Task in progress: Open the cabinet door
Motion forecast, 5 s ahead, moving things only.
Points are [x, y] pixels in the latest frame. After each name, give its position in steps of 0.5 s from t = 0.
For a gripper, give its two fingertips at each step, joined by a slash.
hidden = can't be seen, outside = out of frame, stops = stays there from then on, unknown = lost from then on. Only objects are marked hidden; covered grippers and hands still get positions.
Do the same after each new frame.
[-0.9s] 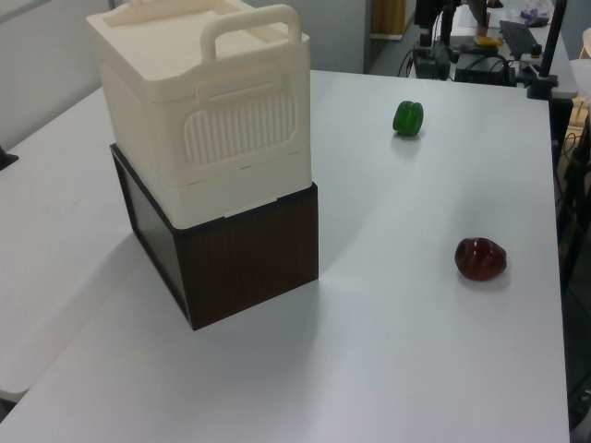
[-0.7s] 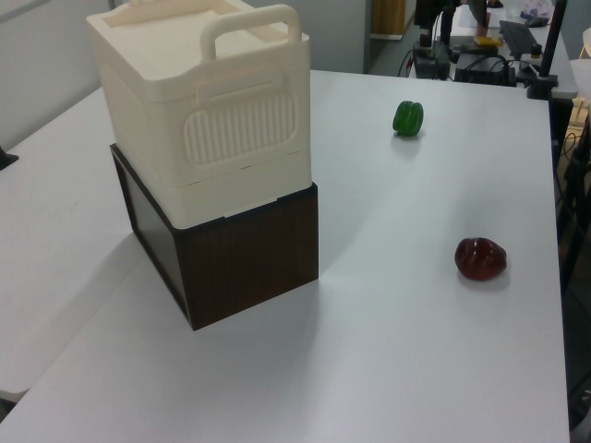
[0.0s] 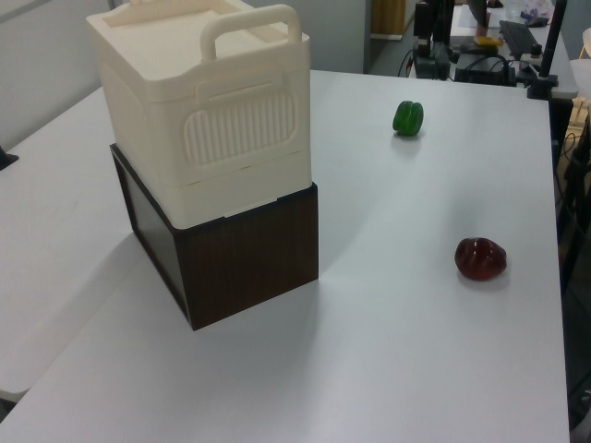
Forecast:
cream plastic cabinet door: hidden hidden hidden hidden hidden hidden hidden [294, 79] [309, 70] [311, 60] [308, 55]
gripper: [443, 42]/[429, 56] [424, 49]/[423, 60] [367, 72]/[372, 87] [328, 85]/[337, 102] [305, 120]/[309, 129] [304, 120]/[306, 125] [305, 120]/[308, 125] [337, 106]/[340, 110] [381, 71]/[383, 75] [436, 35]/[431, 47] [448, 32]/[433, 43]

